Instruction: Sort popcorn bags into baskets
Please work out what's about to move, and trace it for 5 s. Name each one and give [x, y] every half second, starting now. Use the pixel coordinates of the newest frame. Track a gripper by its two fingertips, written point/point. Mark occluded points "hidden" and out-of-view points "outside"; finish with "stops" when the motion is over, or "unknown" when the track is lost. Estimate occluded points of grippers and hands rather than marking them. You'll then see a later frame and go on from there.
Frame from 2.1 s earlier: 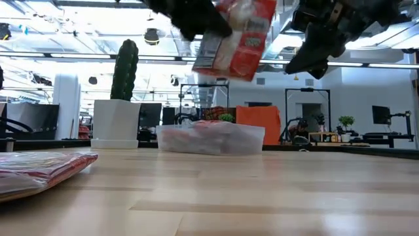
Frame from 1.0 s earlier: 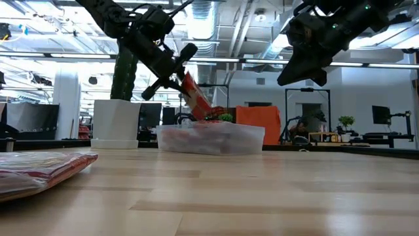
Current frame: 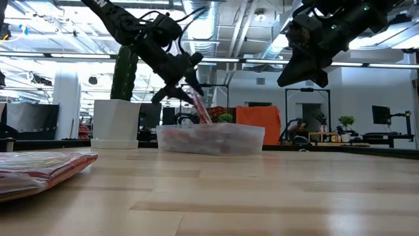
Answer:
red popcorn bag: [202, 113] [189, 128] [189, 128] [189, 128] [189, 128] [189, 128] hidden hidden hidden [189, 128] [189, 128]
red and yellow popcorn bag: [31, 174] [31, 174] [31, 174] [31, 174] [31, 174] [34, 174] [42, 173] [49, 173] [57, 169] [81, 142] [161, 73]
robot's left gripper: [205, 95]/[198, 104] [178, 105]/[171, 114] [154, 90]/[155, 78] [114, 85]/[120, 68] outside/[18, 60] outside outside outside/[26, 156] [42, 174]/[52, 165] [75, 136]/[75, 136] [160, 63]/[160, 63]
robot's right gripper: [278, 82]/[279, 85] [278, 82]/[279, 85] [277, 81]/[278, 84] [280, 78]/[281, 81] [251, 95]/[251, 99] [200, 112]/[200, 117] [137, 138]/[140, 144] [104, 133]/[107, 140] [115, 145]/[118, 152] [173, 46]/[174, 52] [244, 8]/[244, 11]

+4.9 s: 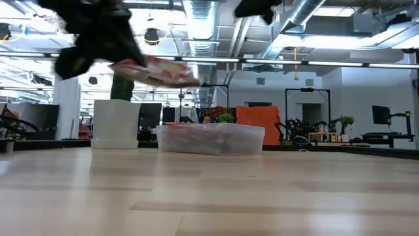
red and yellow popcorn bag: [155, 72] [184, 78] [208, 88] [218, 106] [218, 115] [214, 123] [212, 127] stops
robot's left gripper: [148, 66]/[148, 66] [179, 78]/[179, 78] [201, 84]/[201, 83] [213, 108]/[214, 107] [215, 110]/[216, 108] [214, 112]/[218, 105] [198, 105]/[201, 101] [187, 125]/[187, 125] [188, 122]/[188, 122] [196, 45]/[196, 45] [153, 52]/[153, 52]
robot's right gripper: [234, 13]/[234, 16] [267, 9]/[267, 12] [265, 19]/[266, 22] [266, 22]/[267, 24] [266, 22]/[267, 24] [266, 22]/[267, 24] [269, 25]/[270, 27] [270, 32]/[271, 33] [271, 34]/[272, 36] [287, 15]/[286, 18] [303, 16]/[301, 20]

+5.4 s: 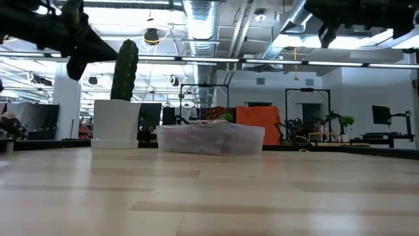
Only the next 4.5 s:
robot's left gripper: [120, 55]/[120, 55] [115, 57]/[115, 57] [112, 54]/[112, 54] [111, 65]/[111, 65] [106, 72]/[106, 72] stops
robot's right gripper: [305, 3]/[303, 8] [304, 14]/[301, 19] outside [332, 24]/[330, 29] [330, 34]/[328, 38] [327, 53]/[325, 56] [327, 55]/[325, 59] [327, 60]/[326, 64] [329, 73]/[328, 77] [330, 75]/[329, 79]

